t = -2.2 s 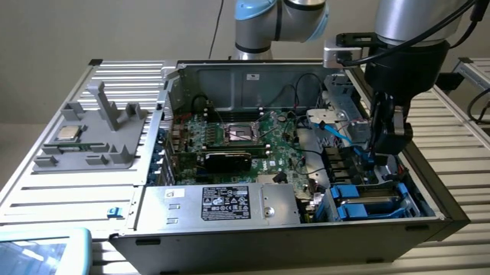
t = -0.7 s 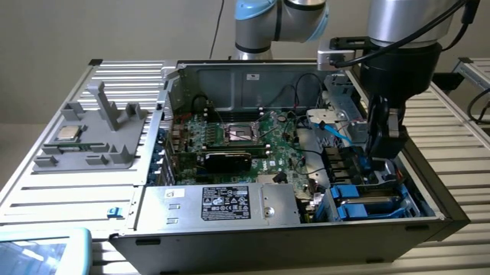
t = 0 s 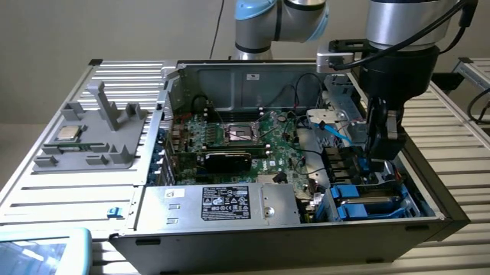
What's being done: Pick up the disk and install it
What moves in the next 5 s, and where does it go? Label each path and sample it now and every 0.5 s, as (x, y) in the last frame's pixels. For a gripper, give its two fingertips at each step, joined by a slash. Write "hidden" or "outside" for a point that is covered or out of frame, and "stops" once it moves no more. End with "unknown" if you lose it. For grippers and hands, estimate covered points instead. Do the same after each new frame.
gripper: (373, 155)/(375, 167) (372, 153)/(375, 168) (375, 146)/(378, 164) (382, 137)/(385, 155) (387, 132)/(391, 150) (392, 131)/(397, 149) (393, 132)/(398, 151) (393, 132)/(398, 151) (393, 132)/(398, 151) (393, 132)/(398, 151) (396, 136)/(401, 156)

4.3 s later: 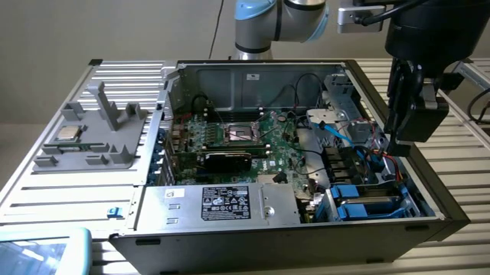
gripper: (393, 132)/(398, 151) (394, 132)/(398, 152) (400, 142)/(405, 163) (401, 146)/(407, 169) (401, 150)/(407, 173) (405, 158)/(412, 183) (404, 162)/(412, 188) (402, 160)/(412, 186) (400, 158)/(413, 184) (398, 155)/(413, 181) (394, 156)/(410, 181)

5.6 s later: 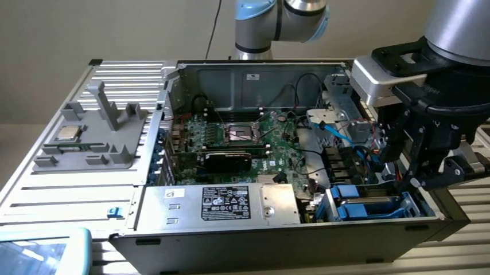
gripper: (390, 160)/(408, 185) (395, 164)/(414, 189) (397, 166)/(415, 192) (397, 166)/(415, 192) (394, 167)/(412, 192) (391, 167)/(409, 192) (392, 168)/(410, 193) (392, 169)/(410, 195) (392, 168)/(410, 194) (391, 167)/(408, 193) (390, 164)/(406, 190)

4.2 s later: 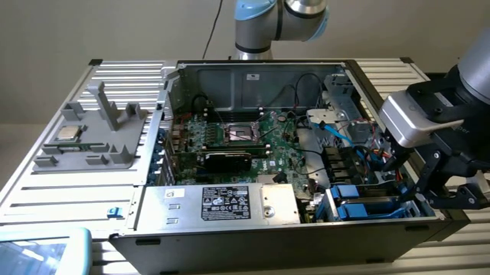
gripper: (392, 168)/(410, 194) (391, 166)/(407, 191) (389, 164)/(405, 190) (388, 165)/(403, 191) (388, 164)/(402, 191) (387, 165)/(401, 192) (387, 165)/(400, 193) (385, 166)/(399, 193) (386, 166)/(400, 193) (388, 166)/(403, 192) (390, 165)/(405, 191)

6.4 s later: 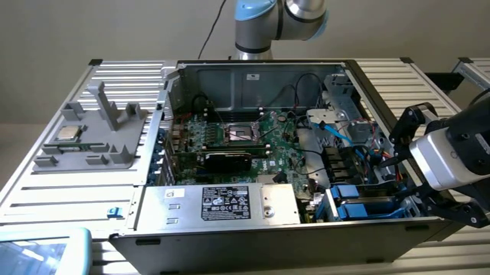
gripper: (389, 163)/(404, 190) (389, 163)/(404, 190) (389, 163)/(403, 189) (388, 164)/(402, 190) (387, 164)/(401, 191) (386, 164)/(400, 191) (385, 164)/(399, 191) (384, 165)/(397, 192) (385, 168)/(394, 189) stops

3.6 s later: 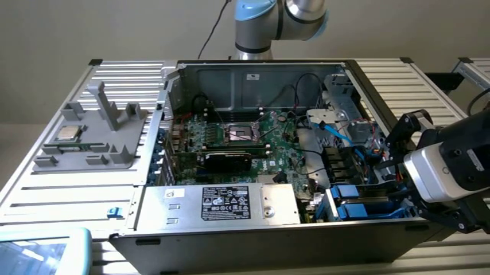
gripper: (384, 165)/(397, 192) (385, 170)/(393, 187) (387, 171)/(394, 187) (387, 171)/(394, 187) (386, 170)/(393, 186) (385, 169)/(392, 185) (384, 168)/(391, 184) (384, 173)/(387, 180) (383, 175)/(385, 178) (384, 175)/(385, 178) (386, 171)/(388, 175)

